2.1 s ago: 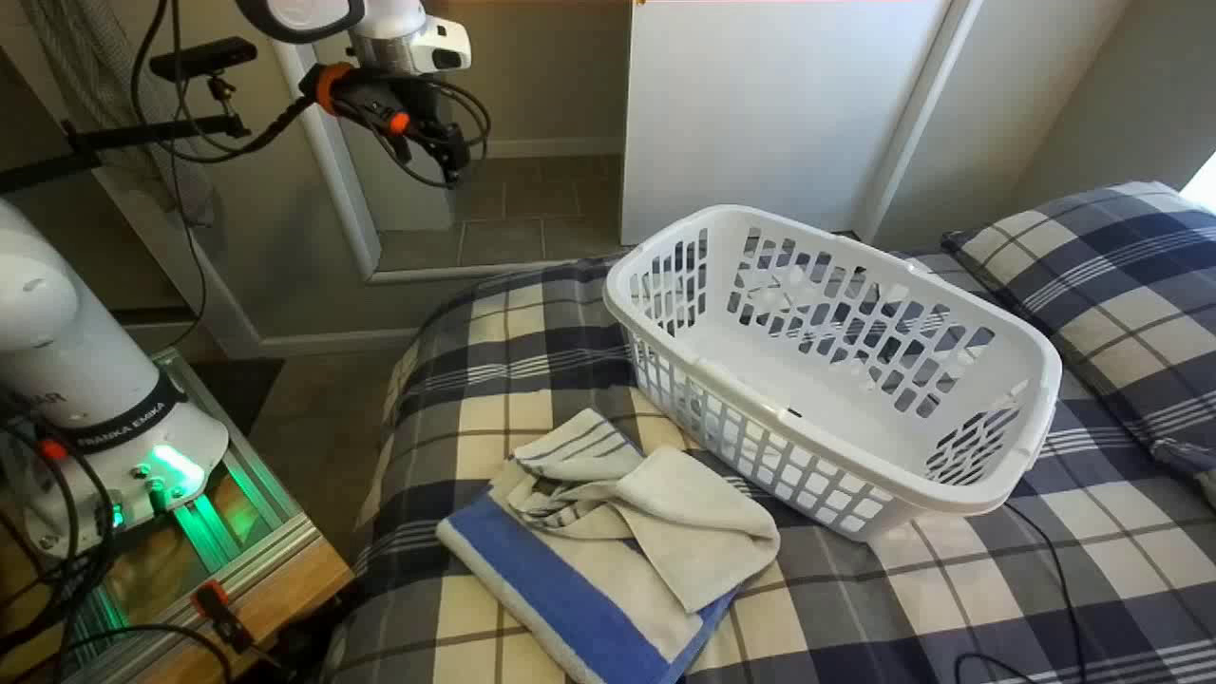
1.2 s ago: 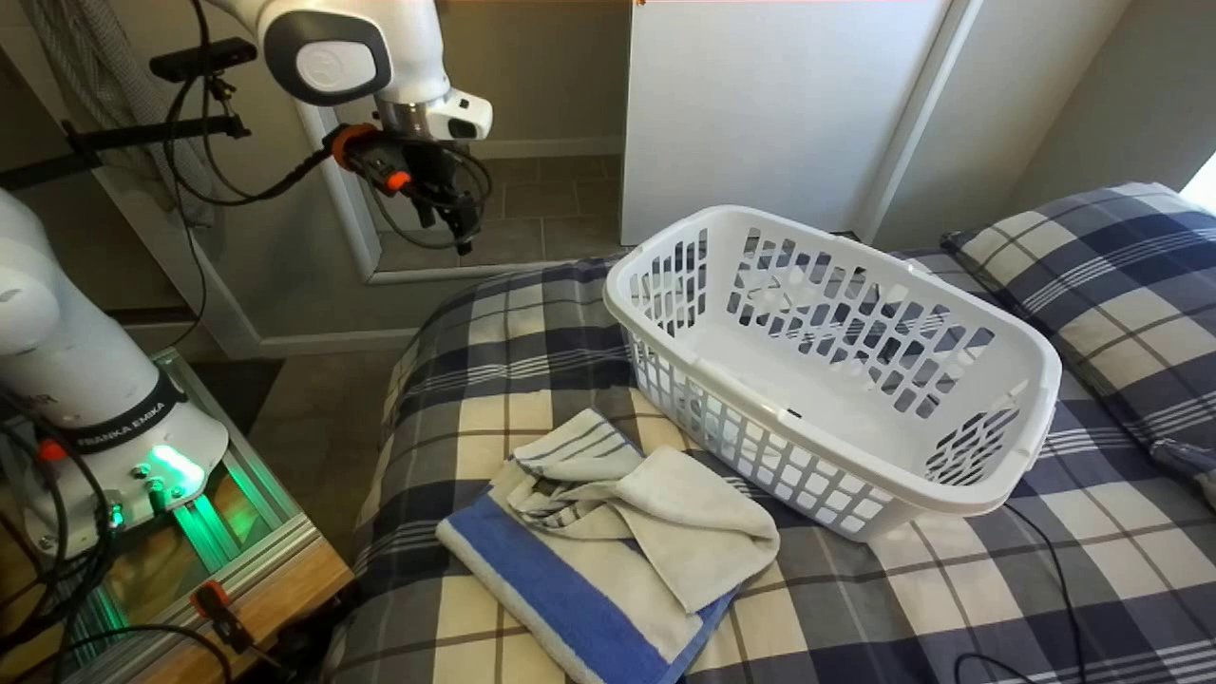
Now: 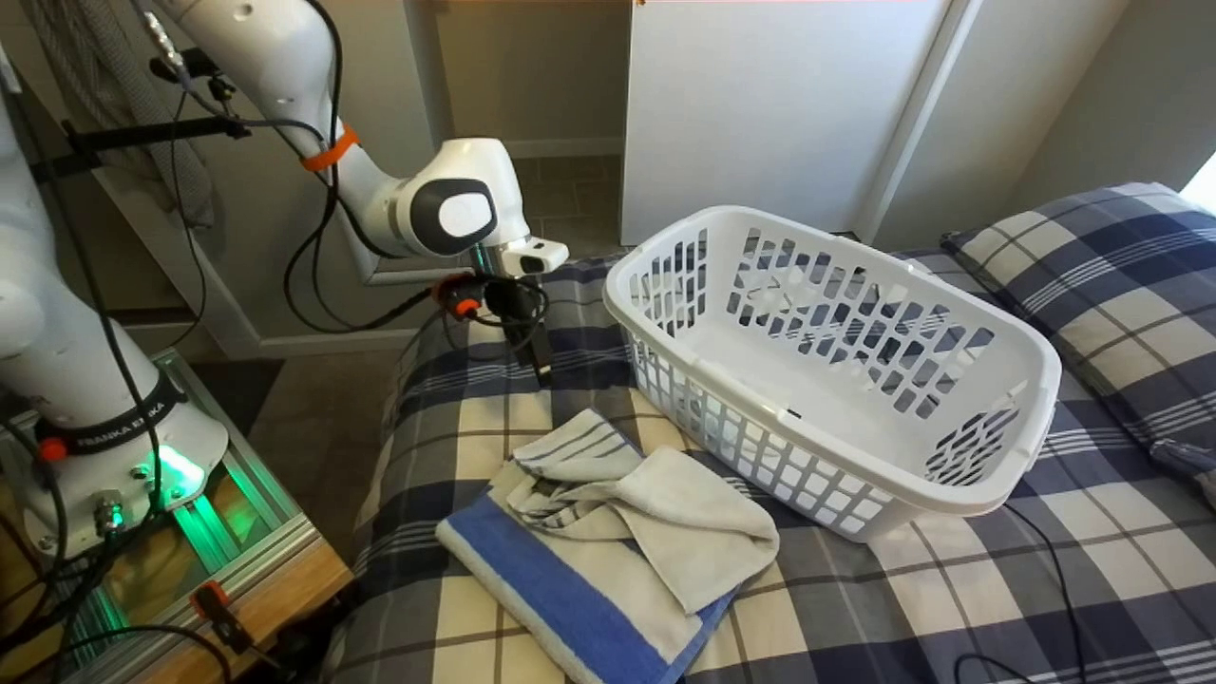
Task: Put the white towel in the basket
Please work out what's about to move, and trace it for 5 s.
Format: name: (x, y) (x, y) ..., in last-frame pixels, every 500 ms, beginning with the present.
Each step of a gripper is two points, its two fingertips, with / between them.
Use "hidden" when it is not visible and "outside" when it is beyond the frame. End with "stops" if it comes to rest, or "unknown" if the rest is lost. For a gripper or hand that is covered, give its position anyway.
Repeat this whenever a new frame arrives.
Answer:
white towel with grey stripes: (646, 503) (646, 503) (646, 503) (646, 503) (646, 503) (646, 503) (645, 495) (635, 446) (624, 401) (622, 396) (635, 359)
gripper: (547, 384)/(528, 366) (556, 398)/(537, 380) (560, 411)/(546, 393) (581, 437)/(571, 421) (594, 447)/(587, 435) (596, 449)/(594, 445) (593, 435)/(592, 434) (612, 365)/(612, 363) (585, 332)/(585, 330) (583, 335)/(584, 333) (619, 277)/(621, 275)

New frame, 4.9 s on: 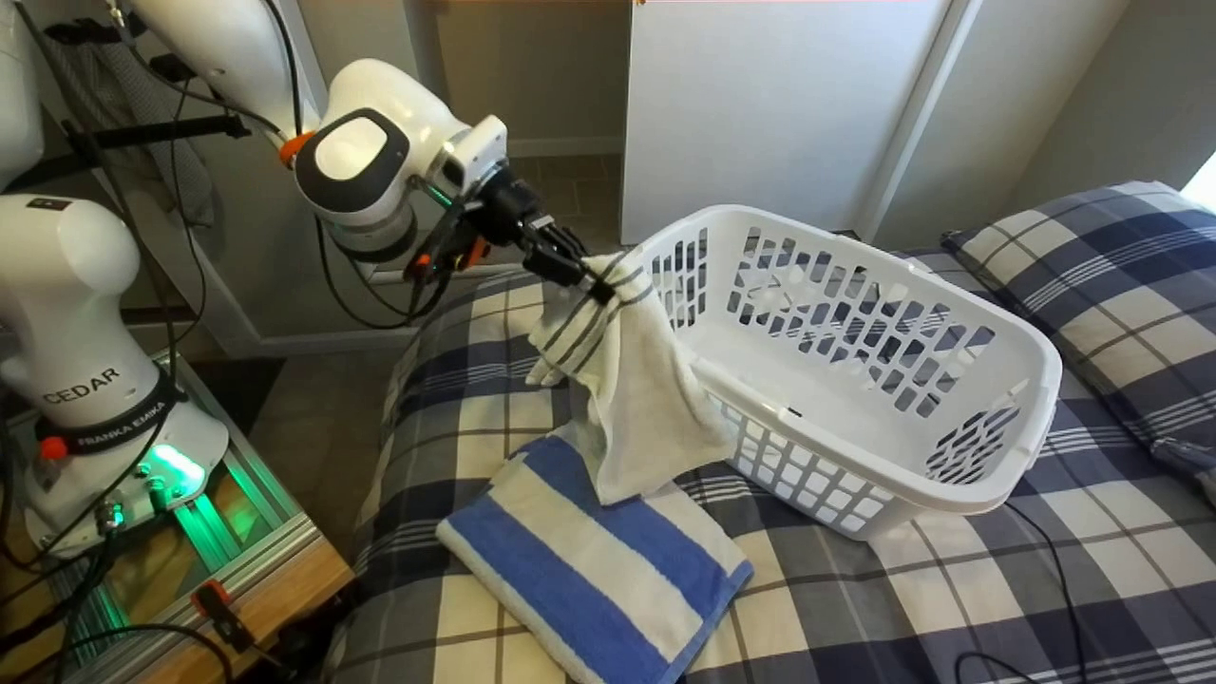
white towel with grey stripes: (629, 376) (655, 310) (708, 236) (744, 188) (758, 179) (763, 200) (756, 229) (748, 258) (733, 306) (716, 358) (714, 361)
gripper: (609, 298)/(610, 296) (636, 216)/(639, 213) (677, 117)/(680, 112) (726, 63)/(727, 58) (755, 68)/(755, 64) (771, 99)/(771, 95) (769, 135)/(769, 130) (760, 176)/(760, 172) (754, 213)/(755, 192) (739, 213)/(727, 187) (681, 217)/(655, 198)

